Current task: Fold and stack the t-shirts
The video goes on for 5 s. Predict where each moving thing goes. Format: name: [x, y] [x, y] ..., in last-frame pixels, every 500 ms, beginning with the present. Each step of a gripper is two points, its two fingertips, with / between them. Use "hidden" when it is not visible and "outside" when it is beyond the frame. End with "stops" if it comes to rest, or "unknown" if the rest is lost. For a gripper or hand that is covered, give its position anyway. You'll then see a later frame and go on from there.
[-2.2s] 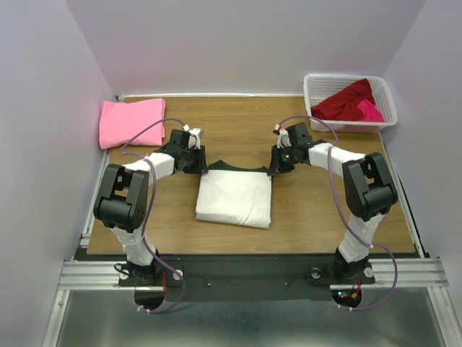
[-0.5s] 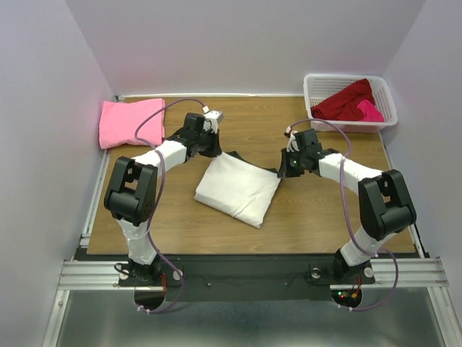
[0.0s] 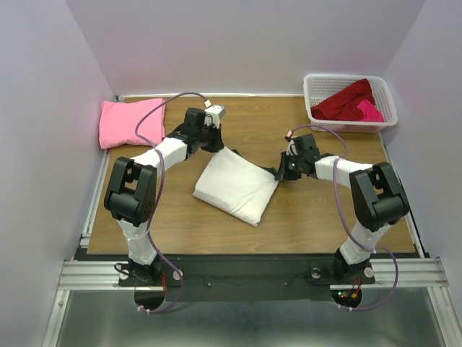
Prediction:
white t-shirt with green trim: [237, 185] [235, 184] [235, 184] [235, 184] [236, 182] [244, 168] [244, 168] stops
robot's left gripper: [223, 146]/[223, 146] [226, 142]/[226, 142] [222, 148]/[225, 149] [204, 127]/[222, 129] [208, 178]/[213, 177] [216, 167]/[227, 161] [228, 175]/[228, 175] [215, 177]/[215, 177] [215, 168]/[220, 166] [214, 180]/[214, 180] [205, 148]/[210, 146]
robot's right gripper: [276, 178]/[276, 178] [275, 178]/[275, 178] [278, 179]/[278, 179] [270, 166]/[275, 166] [266, 179]/[268, 179] [268, 149]/[273, 150] [259, 186]/[262, 187] [270, 192]/[271, 192] [259, 182]/[262, 183] [269, 184]/[271, 185] [270, 156]/[272, 157]

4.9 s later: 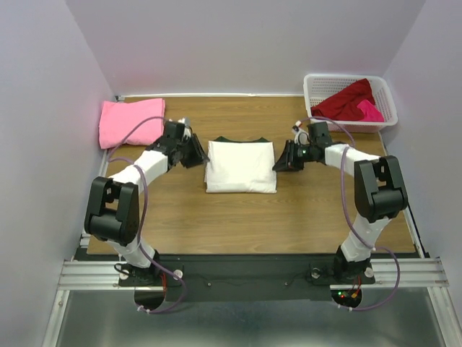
white t-shirt with green trim: [241, 166] [241, 166] [241, 166] [241, 166] [241, 166] [241, 166] [240, 166] [243, 166] [239, 164] [235, 163] [216, 151]
robot's left gripper: [203, 163]/[209, 160] [213, 149]/[215, 149] [194, 146]/[208, 140] [156, 163]/[176, 152] [155, 185]/[173, 173] [159, 185]/[177, 173] [176, 185]/[190, 171] [201, 176]/[211, 161] [212, 177]/[222, 163] [217, 165]/[218, 163] [197, 137]/[199, 136]
robot's right gripper: [272, 169]/[274, 170] [264, 144]/[266, 145] [266, 141]/[273, 142] [211, 179]/[224, 170] [204, 191]/[214, 180] [212, 186]/[213, 185] [211, 177]/[211, 177] [216, 181]/[216, 180] [214, 178]/[215, 177] [212, 177]/[213, 176] [218, 180]/[235, 166]

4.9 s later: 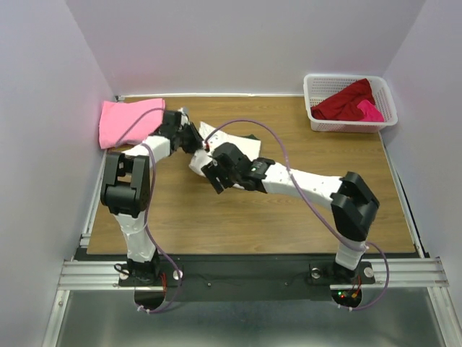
white t-shirt with green trim: [225, 155] [178, 134] [162, 126] [154, 118] [146, 108] [139, 113] [133, 117] stops
robot's left gripper: [207, 148]/[208, 147] [158, 110]/[160, 110] [145, 102]/[147, 102] [135, 98]/[138, 98] [125, 94]/[128, 94] [114, 101]/[117, 101] [103, 108]/[119, 107] [90, 83]/[117, 76] [92, 158]/[119, 145] [59, 200]/[87, 183] [70, 186]/[97, 170]
robot's right gripper: [214, 182]/[229, 170] [235, 182]/[256, 169] [230, 185]/[251, 172] [229, 189]/[248, 175] [230, 191]/[249, 176] [228, 189]/[247, 175] [230, 190]/[249, 176] [280, 148]/[306, 145] [346, 131]/[377, 141] [365, 148]/[396, 158] [363, 150]/[394, 160]

